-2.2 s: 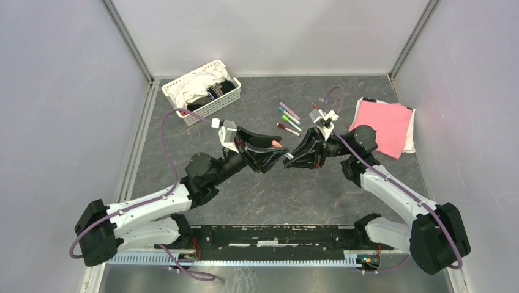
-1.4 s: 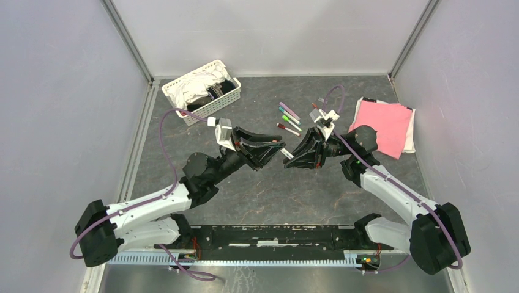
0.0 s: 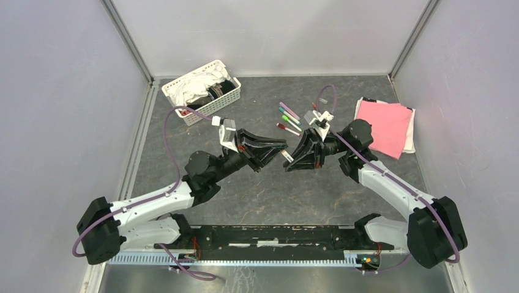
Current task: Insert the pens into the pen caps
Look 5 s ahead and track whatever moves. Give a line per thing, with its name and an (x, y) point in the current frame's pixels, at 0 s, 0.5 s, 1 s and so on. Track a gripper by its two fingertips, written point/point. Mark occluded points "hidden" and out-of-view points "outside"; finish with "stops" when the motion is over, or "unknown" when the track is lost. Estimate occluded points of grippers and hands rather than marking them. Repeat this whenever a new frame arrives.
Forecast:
white marker with orange cap: (282, 151) (284, 154) (289, 159) (290, 157) (290, 148) (290, 139) stops
robot's left gripper: (289, 145)/(290, 147) (292, 146)/(293, 148) (296, 158)/(296, 160) (295, 158)/(295, 160) (281, 168)/(290, 179) (261, 171)/(274, 184) (248, 169)/(265, 177) (243, 169)/(259, 175) (242, 168)/(259, 174) (241, 167)/(258, 173) (238, 167)/(256, 173)
robot's right gripper: (284, 166)/(283, 164) (285, 166)/(284, 164) (290, 173)/(288, 171) (289, 173)/(288, 171) (282, 155)/(281, 153) (290, 141)/(291, 139) (294, 141)/(295, 139) (291, 142)/(292, 140) (291, 142)/(294, 138) (305, 107)/(313, 96) (322, 102)/(329, 94)

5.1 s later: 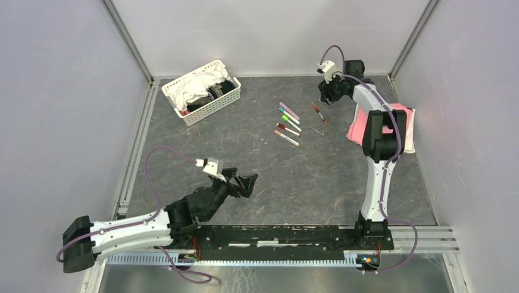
clear pen cap: (323, 100) hidden hidden hidden (332, 119) (317, 144) (305, 163) (297, 174) hidden hidden hidden
robot's left gripper: (237, 168)/(256, 173) (237, 167)/(256, 173) (238, 167)/(257, 172) (238, 167)/(257, 172) (240, 166)/(258, 172) (249, 171)/(265, 176) (265, 178)/(279, 179) (267, 178)/(277, 178) (275, 179)/(286, 178) (288, 178)/(299, 175) (288, 180)/(294, 179)
robot's right gripper: (323, 100)/(330, 93) (320, 101)/(327, 96) (320, 101)/(326, 97) (325, 102)/(325, 101) (331, 114)/(332, 114) (319, 134)/(319, 134) (300, 166)/(300, 165) (292, 174)/(294, 173) (297, 150)/(300, 145) (319, 141)/(323, 136) (324, 139)/(328, 135)

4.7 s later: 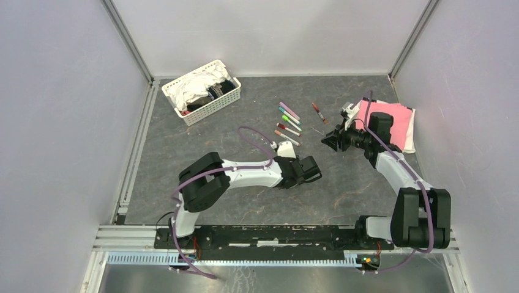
robot's left gripper: (288, 180)/(298, 177) (288, 179)/(292, 179) (272, 185)/(274, 186) (265, 176)/(271, 181) (278, 196)/(278, 196) (268, 191)/(268, 191) (257, 174)/(258, 174) (252, 177)/(267, 176) (255, 171)/(270, 168) (244, 168)/(260, 164) (240, 170)/(257, 166)
robot's right gripper: (322, 140)/(326, 135) (325, 139)/(329, 135) (326, 138)/(330, 134) (327, 137)/(331, 133) (327, 137)/(331, 133) (327, 137)/(331, 133) (328, 137)/(332, 133) (329, 137)/(332, 132) (327, 132)/(334, 125) (318, 111)/(324, 105) (320, 116)/(324, 113)

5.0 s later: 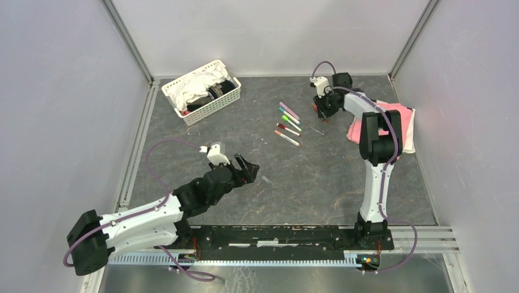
red-orange pen: (320, 113) (324, 121) (318, 135) (306, 147) (301, 146) (301, 148) (300, 151) stops
robot's left gripper: (240, 170)/(257, 166) (242, 170)/(258, 166) (254, 168)/(268, 166) (277, 158)/(290, 157) (286, 144)/(296, 144) (292, 139)/(298, 139) (297, 137)/(297, 137) (299, 143)/(299, 143) (300, 144)/(300, 144) (297, 145)/(298, 145) (278, 141)/(286, 143)
robot's right gripper: (320, 116)/(324, 113) (323, 116)/(323, 116) (328, 133)/(328, 133) (310, 151)/(310, 151) (301, 148)/(301, 148) (298, 149)/(298, 149) (297, 152)/(298, 148) (292, 159)/(292, 153) (291, 158)/(291, 155) stops

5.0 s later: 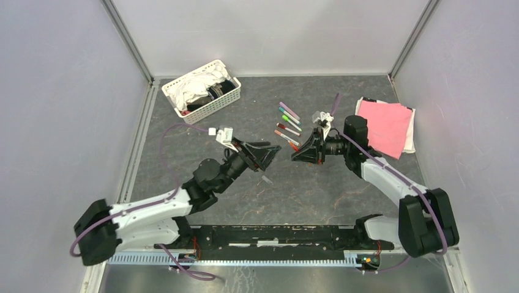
red-orange pen: (299, 154) (305, 152) (307, 150) (309, 147) (309, 147) (309, 148) (309, 149) (308, 151) (306, 156) (293, 179) (285, 188)
robot's left gripper: (270, 142)/(280, 146) (244, 157)/(263, 158) (253, 174)/(261, 170) (258, 180)/(266, 176) (261, 180)/(267, 177) (264, 178)/(266, 177) stops
robot's right gripper: (292, 157)/(292, 156) (297, 155)/(297, 154) (300, 151)/(301, 150) (302, 150)/(302, 149) (302, 151)/(302, 150) (302, 151)/(302, 150) (301, 156)/(301, 155) (300, 155)/(301, 154) (298, 160)/(299, 159) (287, 182)/(287, 182) (275, 201)/(276, 200)

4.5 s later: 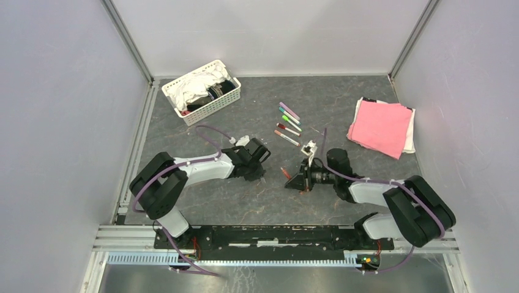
red-orange pen: (292, 180) (284, 189) (280, 193) (280, 192) (280, 191) (279, 189) (278, 188) (278, 188) (277, 184) (280, 178) (291, 162)
clear pen cap: (263, 180) (266, 178) (268, 177) (268, 175) (268, 175) (268, 174) (268, 173) (267, 173) (266, 171) (268, 164) (279, 148)
robot's left gripper: (260, 176)/(262, 176) (264, 175)/(265, 174) (266, 174)/(267, 173) (266, 174)/(267, 173) (266, 174)/(267, 173) (266, 174)/(267, 173) (266, 174)/(267, 173) (266, 175)/(267, 174) (264, 176)/(264, 176) (258, 176)/(262, 174) (255, 154)/(268, 159)
robot's right gripper: (285, 185)/(285, 184) (275, 200)/(276, 200) (274, 197)/(274, 197) (275, 196)/(276, 196) (275, 196)/(275, 196) (273, 195)/(274, 195) (273, 191)/(274, 191) (272, 191)/(273, 191) (271, 188)/(271, 188) (271, 181)/(272, 181) (280, 157)/(280, 156)

